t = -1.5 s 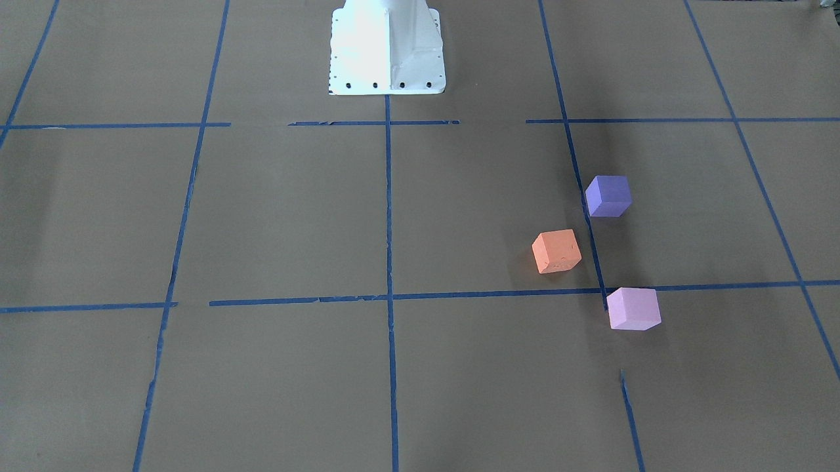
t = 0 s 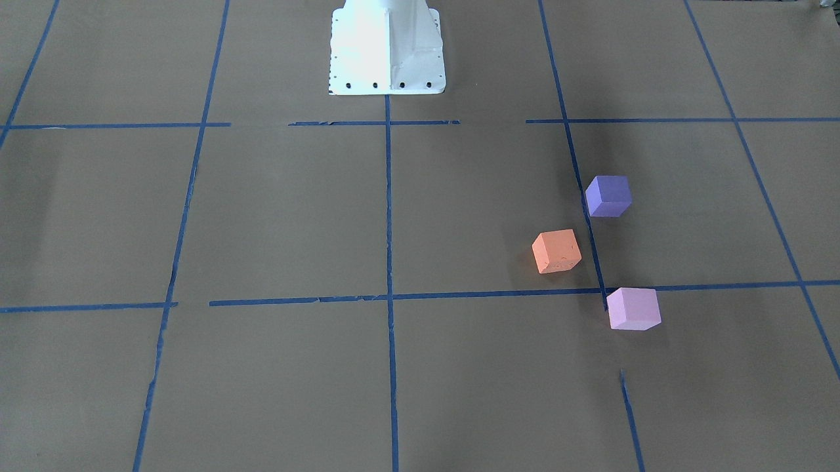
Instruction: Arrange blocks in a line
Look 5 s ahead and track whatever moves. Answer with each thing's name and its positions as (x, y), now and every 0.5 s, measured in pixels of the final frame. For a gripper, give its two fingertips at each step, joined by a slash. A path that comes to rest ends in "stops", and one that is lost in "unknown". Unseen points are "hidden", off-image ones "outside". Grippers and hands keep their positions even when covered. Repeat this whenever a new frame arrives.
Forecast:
robot's left gripper: outside outside/(836, 171) (791, 203)/(740, 197) (687, 216)/(639, 213) (618, 225)/(572, 223) (598, 240)/(553, 239) (588, 244)/(544, 245) (581, 246)/(538, 250) (579, 250)/(536, 257) (580, 252)/(539, 259) (572, 248)/(533, 253)

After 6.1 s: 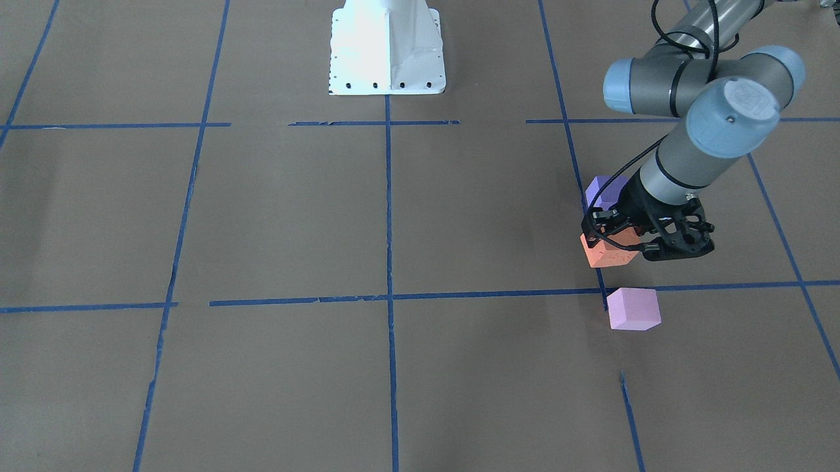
orange block: (608, 246) (639, 242) (641, 246) (636, 250) (630, 250) (626, 250) stops
robot's left gripper: (620, 240)/(589, 243) (656, 236)/(625, 236) (657, 246)/(627, 246) (646, 249)/(618, 248) (639, 249)/(611, 247) (634, 249)/(607, 247) (633, 250)/(606, 248) (639, 249)/(600, 246) (642, 249)/(599, 245) (646, 247)/(602, 242) (663, 243)/(616, 239)

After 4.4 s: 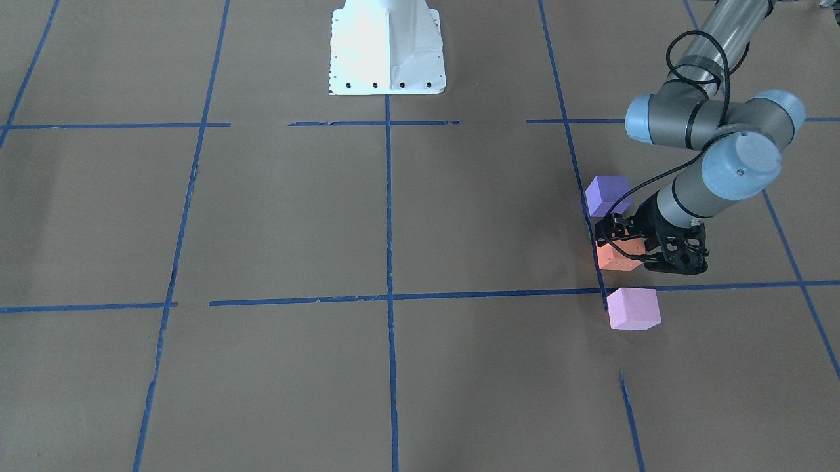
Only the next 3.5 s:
robot's left gripper: (644, 247)/(600, 242) (656, 244)/(610, 241) (723, 244)/(673, 238) outside/(791, 223) outside/(832, 196) outside outside outside

